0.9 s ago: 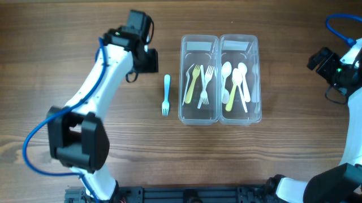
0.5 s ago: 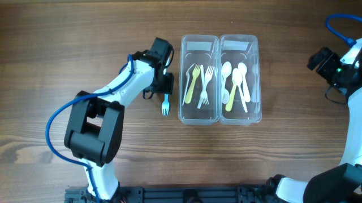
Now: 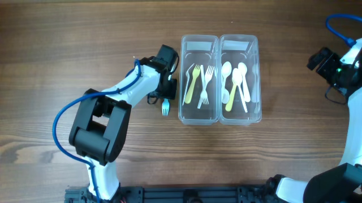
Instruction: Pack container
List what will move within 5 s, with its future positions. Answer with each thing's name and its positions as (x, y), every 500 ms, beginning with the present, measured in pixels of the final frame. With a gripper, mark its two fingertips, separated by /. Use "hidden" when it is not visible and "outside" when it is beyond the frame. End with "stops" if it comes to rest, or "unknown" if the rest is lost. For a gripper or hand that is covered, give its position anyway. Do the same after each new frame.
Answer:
light blue plastic fork: (166, 95) (165, 95) (163, 73) (201, 79) (197, 86) stops
robot's left gripper: (160, 94)/(173, 95) (163, 94)/(166, 94) (159, 72)/(161, 72) (202, 73)/(206, 74) (193, 65)/(207, 68) (132, 62)/(151, 62) (48, 89)/(94, 86) (29, 112)/(77, 105) (28, 105)/(76, 96) (63, 75)/(107, 76) (68, 83)/(111, 85)
robot's right gripper: (311, 58)/(334, 76) (311, 58)/(334, 76) (311, 58)/(334, 76) (311, 58)/(334, 76) (312, 57)/(335, 75) (302, 50)/(321, 67) (299, 60)/(332, 53) (267, 82)/(299, 68) (267, 83)/(306, 72) (277, 88)/(321, 76) (274, 97)/(315, 86)

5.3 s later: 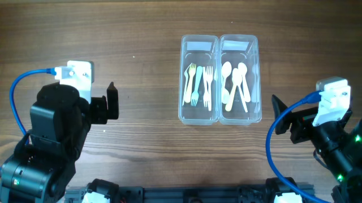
robot's left gripper: (68, 83)/(111, 86) (68, 83)/(111, 86) (68, 83)/(111, 86) (68, 83)/(111, 86) (68, 83)/(111, 86) (68, 83)/(111, 86) (64, 91)/(106, 92) (85, 106)/(119, 107) (93, 113)/(124, 114) (94, 109)/(124, 110) (94, 108)/(124, 109)
robot's right gripper: (274, 97)/(315, 86) (274, 96)/(315, 85) (263, 108)/(298, 103) (254, 117)/(285, 112) stops

